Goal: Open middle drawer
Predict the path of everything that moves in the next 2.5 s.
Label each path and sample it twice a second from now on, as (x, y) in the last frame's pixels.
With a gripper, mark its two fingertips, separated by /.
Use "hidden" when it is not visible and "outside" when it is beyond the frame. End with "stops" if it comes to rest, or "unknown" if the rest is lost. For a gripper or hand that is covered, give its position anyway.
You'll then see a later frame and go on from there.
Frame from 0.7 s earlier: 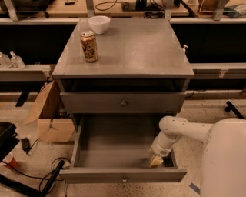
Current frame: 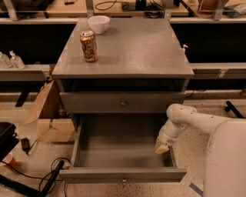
robot gripper: (155, 151)/(156, 153) (176, 137)/(177, 139) (196, 123)/(198, 126) (213, 113)/(214, 117) (214, 114)/(215, 117) (212, 107)/(216, 125)

